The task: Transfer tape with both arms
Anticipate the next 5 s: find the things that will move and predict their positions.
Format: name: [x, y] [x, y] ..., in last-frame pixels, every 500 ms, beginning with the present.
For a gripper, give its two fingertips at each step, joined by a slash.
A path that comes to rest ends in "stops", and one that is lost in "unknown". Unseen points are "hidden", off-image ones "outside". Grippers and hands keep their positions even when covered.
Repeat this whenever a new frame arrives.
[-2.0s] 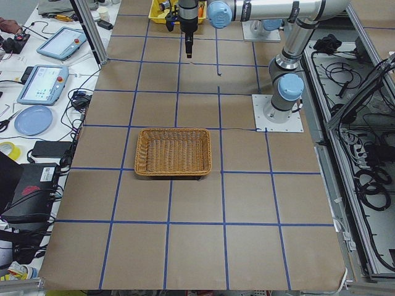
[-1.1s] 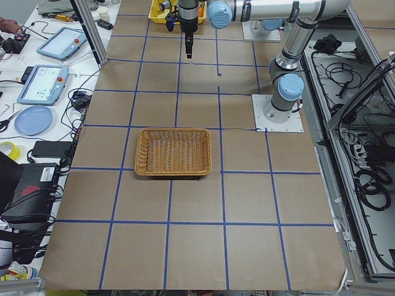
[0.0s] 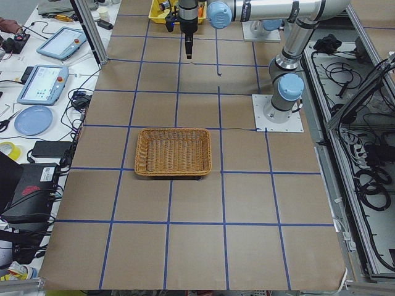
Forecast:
yellow tape roll: hidden hidden hidden hidden hidden hidden hidden hidden hidden [165, 3] [166, 20]

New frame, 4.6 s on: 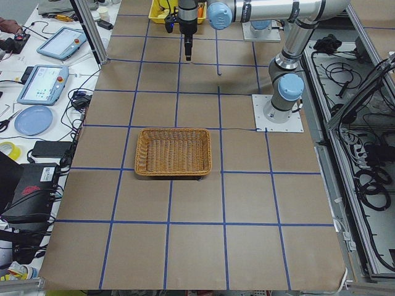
yellow tape roll: [165, 3] [166, 23] [166, 42] [166, 59] stops
left gripper: outside outside outside [166, 55]/[166, 52] [167, 45]/[167, 42] [168, 35]/[168, 32] outside outside outside outside outside
right gripper: [188, 61]/[188, 57] [188, 61]/[188, 57] [188, 61]/[188, 57] [188, 61]/[188, 57] [187, 61]/[187, 57] [187, 62]/[187, 57] [177, 61]/[177, 57] [167, 61]/[168, 57] [167, 64]/[167, 59] [166, 67]/[167, 62] [166, 69]/[167, 65]

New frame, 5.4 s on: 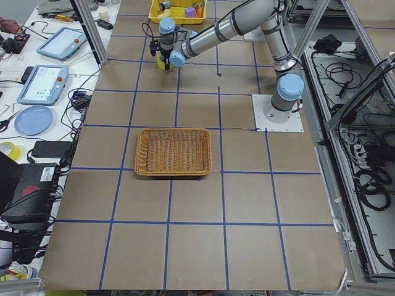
yellow tape roll: [166, 60] [163, 57] [160, 53] [161, 72] [165, 101] [169, 129] [174, 144] [178, 155] stops
right gripper: [167, 70]/[167, 66] [164, 66]/[164, 62] [160, 62]/[160, 59] [161, 82]/[161, 79] [163, 111]/[164, 108] [166, 141]/[166, 137] [169, 152]/[170, 149] [172, 155]/[174, 153] [174, 133]/[175, 129] [176, 110]/[176, 106] [178, 87]/[178, 82]

